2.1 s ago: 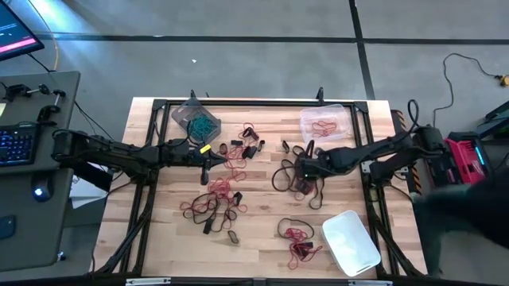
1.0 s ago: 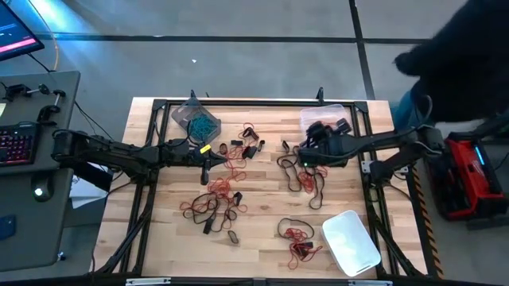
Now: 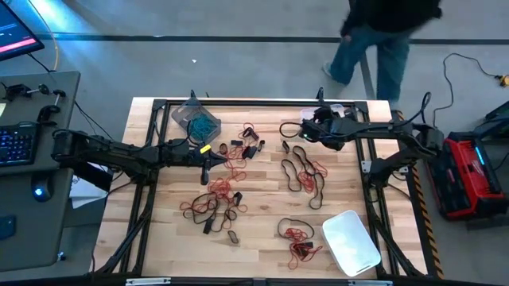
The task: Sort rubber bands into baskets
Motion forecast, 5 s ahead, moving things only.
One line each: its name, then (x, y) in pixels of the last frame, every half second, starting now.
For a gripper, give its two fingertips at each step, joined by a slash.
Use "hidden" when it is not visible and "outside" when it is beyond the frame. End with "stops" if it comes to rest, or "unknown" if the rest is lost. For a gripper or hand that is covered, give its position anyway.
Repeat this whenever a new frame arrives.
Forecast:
robot's right gripper: (331, 112)/(331, 112) (316, 114)/(316, 114) (333, 117)/(333, 117) (329, 119)/(335, 117) (305, 141)/(306, 140) (308, 162)/(309, 162) (310, 168)/(311, 168) stops

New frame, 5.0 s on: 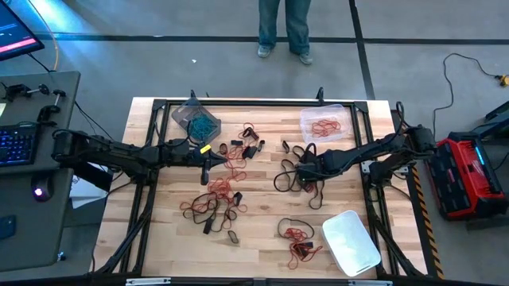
robot's right gripper: (310, 172)/(314, 168) (312, 172)/(315, 170) (315, 172)/(315, 172) (312, 171)/(312, 171) (309, 168)/(309, 168) (306, 168)/(306, 168) (308, 170)/(312, 167) (312, 172)/(316, 169) (316, 172)/(316, 172) (314, 167)/(314, 167) (318, 146)/(318, 146)

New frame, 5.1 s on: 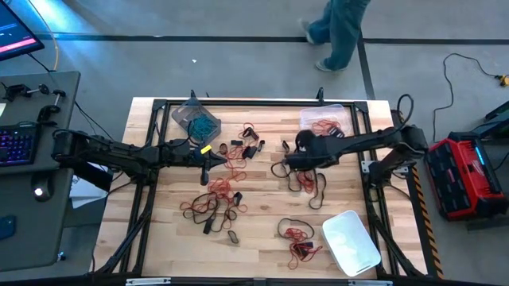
red rubber band: (310, 168) (315, 148) (319, 130) (320, 127) (320, 128) hidden hidden hidden (324, 126) stops
robot's right gripper: (319, 140)/(319, 140) (331, 118)/(331, 118) (333, 105)/(333, 105) (331, 106)/(331, 106) (321, 111)/(321, 111) (320, 121)/(320, 121) (329, 123)/(330, 123) (311, 119)/(316, 116) (299, 165)/(300, 163) (297, 211)/(299, 206) (301, 232)/(303, 228)

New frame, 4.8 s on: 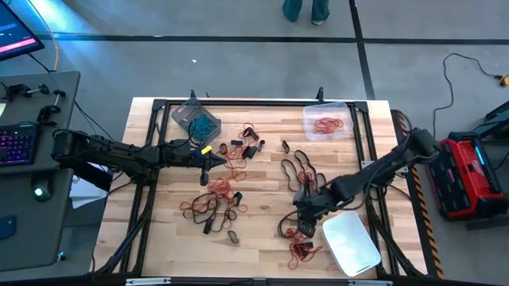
red rubber band: (297, 243) (297, 243) (297, 243) (297, 243) (296, 238) (292, 218) (287, 198) (281, 202) stops
red rubber band: (295, 256) (295, 256) (295, 256) (295, 256) (295, 253) (290, 227) (284, 200) (276, 203) (271, 205) stops
robot's right gripper: (300, 225)/(302, 221) (299, 233)/(301, 229) (299, 232)/(300, 230) (300, 235)/(302, 231) (298, 230)/(298, 230) (296, 212)/(296, 212) (288, 193)/(288, 193) (279, 199)/(279, 198) (280, 204)/(282, 197) (280, 194)/(282, 188) (280, 191)/(280, 190)

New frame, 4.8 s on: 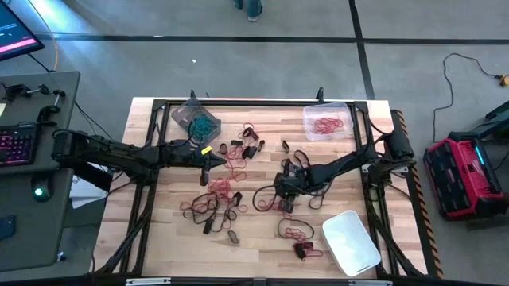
red rubber band: (278, 205) (277, 201) (278, 193) (294, 169) (309, 144) (322, 125) stops
robot's right gripper: (280, 193)/(281, 190) (275, 183)/(275, 183) (278, 161)/(278, 161) (305, 128)/(305, 128) (326, 98)/(326, 98) (323, 105)/(323, 105) (323, 115)/(325, 112) (313, 123)/(314, 123) (283, 177)/(283, 176) (281, 204)/(282, 199) (278, 205)/(280, 201)

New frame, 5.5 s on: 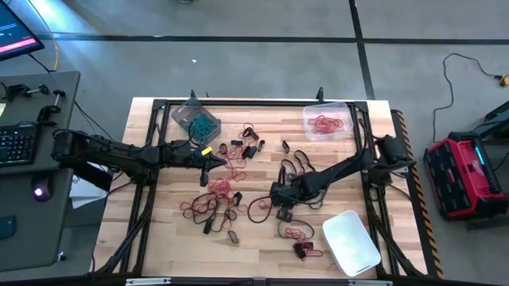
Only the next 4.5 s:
red rubber band: (273, 207) (271, 201) (269, 196) (269, 197) (269, 197) (269, 197) (268, 198) (268, 198) (266, 199) (272, 195)
robot's right gripper: (281, 200)/(281, 200) (278, 180)/(278, 180) (278, 187)/(278, 187) (284, 199)/(284, 195) (283, 197)/(283, 194) (281, 195)/(281, 195) (278, 198)/(278, 197) (278, 202)/(278, 200) (276, 194)/(276, 194) (285, 163)/(285, 163)

